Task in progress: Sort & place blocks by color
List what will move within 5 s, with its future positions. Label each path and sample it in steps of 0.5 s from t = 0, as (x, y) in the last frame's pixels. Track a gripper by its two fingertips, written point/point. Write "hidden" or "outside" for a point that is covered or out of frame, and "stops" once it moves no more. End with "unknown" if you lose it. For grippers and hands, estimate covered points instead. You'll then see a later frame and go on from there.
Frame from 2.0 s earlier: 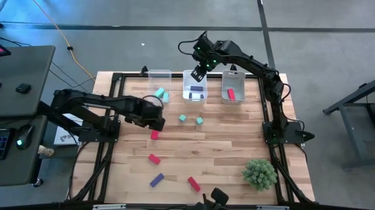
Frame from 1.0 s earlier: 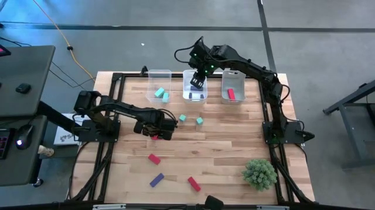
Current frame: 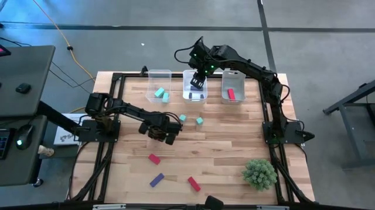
short red block: hidden hidden hidden (168, 116) (168, 117) (170, 115) (173, 111) (174, 109) (175, 108) hidden hidden
robot's left gripper: (156, 138)/(158, 139) (159, 137)/(160, 138) (163, 130)/(164, 130) (165, 122)/(166, 123) (165, 121)/(165, 122) (169, 118)/(169, 119) (172, 114)/(172, 115) (174, 113)/(174, 114) (174, 110)/(174, 114) (174, 104)/(174, 110) (173, 101)/(174, 107)
robot's right gripper: (196, 79)/(198, 75) (195, 83)/(196, 79) (192, 88)/(193, 84) (187, 96)/(188, 92) (177, 107)/(177, 101) (176, 116)/(175, 108) (175, 114)/(175, 106) (175, 112)/(176, 107) (176, 111)/(177, 106) (191, 102)/(192, 98) (209, 92)/(210, 88)

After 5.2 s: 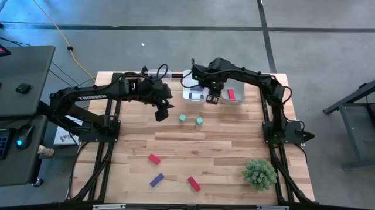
robot's left gripper: (173, 100)/(174, 106) (172, 97)/(173, 102) (171, 95)/(173, 101) (171, 96)/(173, 101) (171, 96)/(173, 101) (170, 93)/(172, 98) (168, 90)/(172, 94) (173, 98)/(177, 101) (179, 106)/(184, 109) (180, 112)/(185, 114) (181, 116)/(185, 118)
robot's right gripper: (216, 93)/(217, 89) (225, 85)/(227, 82) (229, 81)/(232, 79) (229, 82)/(232, 80) (230, 86)/(234, 84) (229, 85)/(235, 83) (228, 77)/(234, 74) (225, 65)/(231, 62) stops

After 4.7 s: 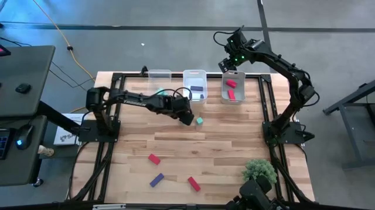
robot's left gripper: (181, 114)/(186, 116) (182, 116)/(186, 119) (181, 117)/(185, 120) (185, 119)/(185, 120) (184, 113)/(184, 113) (171, 87)/(172, 87) (159, 84)/(159, 84) (157, 88)/(157, 88) (159, 89)/(159, 89) (158, 89)/(159, 90) (157, 89)/(160, 92)
robot's right gripper: (225, 65)/(231, 61) (225, 65)/(230, 61) (225, 65)/(231, 61) (225, 65)/(231, 61) (224, 68)/(229, 65) (216, 75)/(222, 72) (210, 83)/(216, 80) (202, 98)/(209, 95) (199, 116)/(205, 113) (199, 129)/(205, 125) (195, 136)/(200, 131)

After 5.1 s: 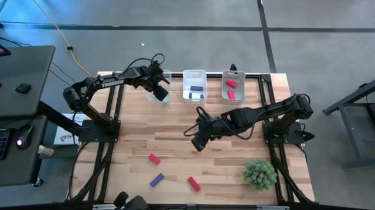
robot's left gripper: (157, 88)/(160, 91) (156, 85)/(159, 88) (148, 96)/(151, 99) (147, 99)/(150, 102) stops
robot's right gripper: (194, 138)/(199, 133) (190, 153)/(194, 147) (191, 170)/(195, 165) (193, 180)/(198, 174) (191, 184)/(197, 179) (190, 186)/(196, 181) (192, 185)/(197, 180) (194, 182)/(200, 178) (194, 180)/(198, 177) (196, 179)/(200, 176) (197, 178)/(201, 175)

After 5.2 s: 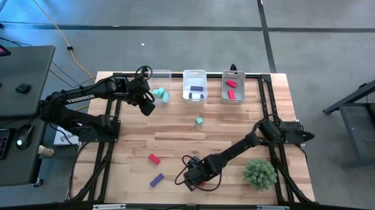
long red block: (200, 181) (199, 179) hidden hidden hidden hidden hidden (232, 75) (234, 85) (233, 90) (232, 91)
robot's right gripper: (198, 177)/(200, 174) (198, 176)/(200, 174) (194, 165)/(196, 163) (195, 142)/(197, 140) (194, 114)/(196, 112) (203, 84)/(205, 82) (217, 65)/(220, 63) (232, 74)/(234, 72) (231, 86)/(233, 85) (231, 90)/(233, 89) (230, 91)/(232, 89)

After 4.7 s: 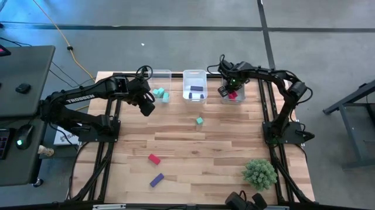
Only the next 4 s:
robot's left gripper: (146, 100)/(149, 103) (146, 100)/(149, 103) (146, 99)/(149, 104) (147, 104)/(152, 109) (147, 124)/(152, 129) (146, 145)/(151, 150) (151, 163)/(156, 168) (152, 173)/(158, 178) (154, 178)/(159, 183)
robot's right gripper: (230, 91)/(232, 90) (230, 91)/(232, 89) (230, 92)/(235, 90) (228, 86)/(233, 85) (223, 92)/(228, 89) (219, 94)/(224, 91) stops

